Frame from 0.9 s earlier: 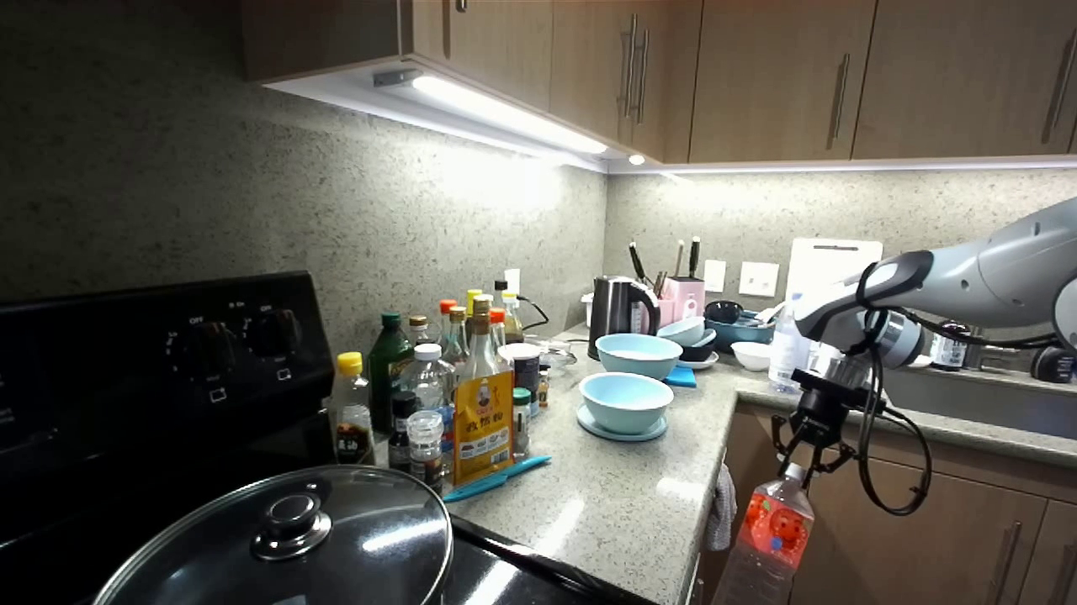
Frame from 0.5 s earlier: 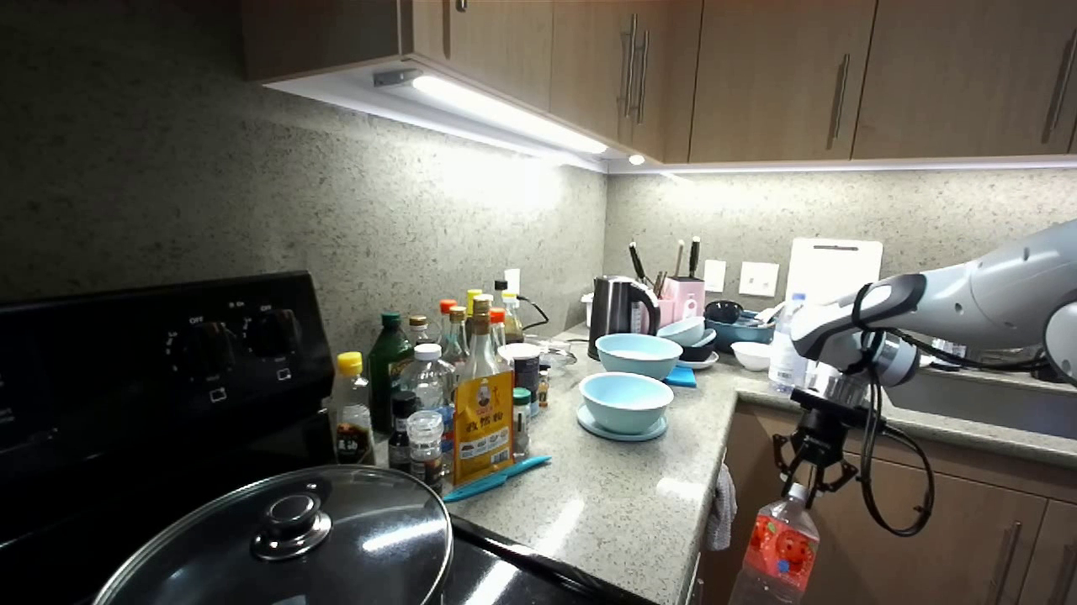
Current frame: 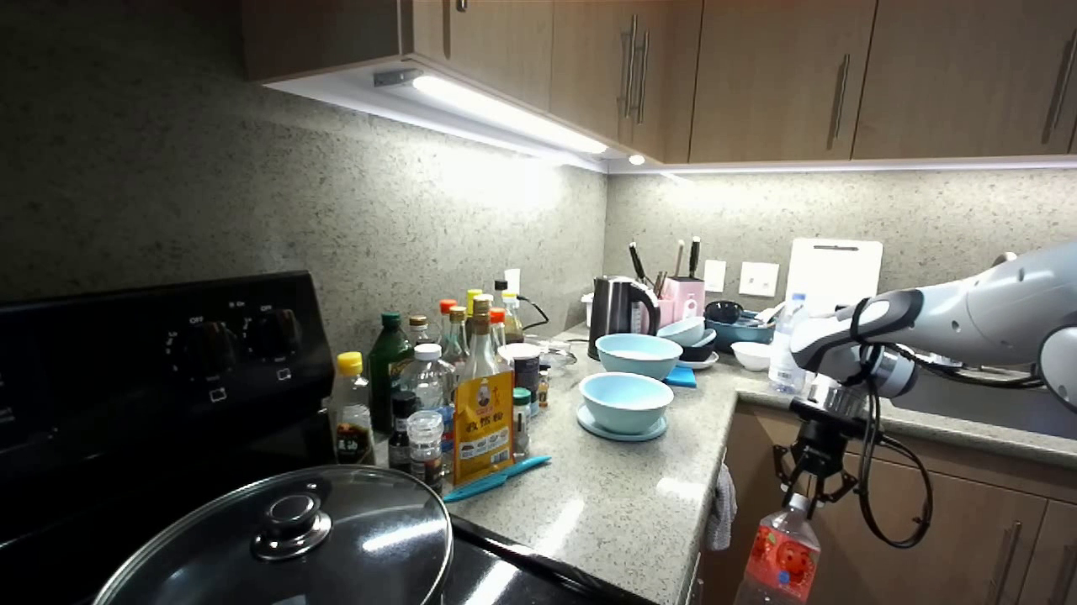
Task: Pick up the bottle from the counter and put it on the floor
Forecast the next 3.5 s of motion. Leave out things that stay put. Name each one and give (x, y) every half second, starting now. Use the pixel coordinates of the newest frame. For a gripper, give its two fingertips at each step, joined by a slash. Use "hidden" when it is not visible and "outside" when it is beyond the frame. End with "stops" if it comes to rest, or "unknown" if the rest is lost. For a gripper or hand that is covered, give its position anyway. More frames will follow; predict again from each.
clear plastic bottle with red label: (779, 568) (783, 576) (793, 590) (804, 598) (804, 598) hidden hidden hidden
gripper: (808, 519)/(787, 509) (809, 530)/(788, 520) (815, 559)/(793, 548) (826, 589)/(803, 578) (825, 590)/(802, 579) (826, 590)/(801, 579) (837, 592)/(791, 572) (843, 589)/(784, 564)

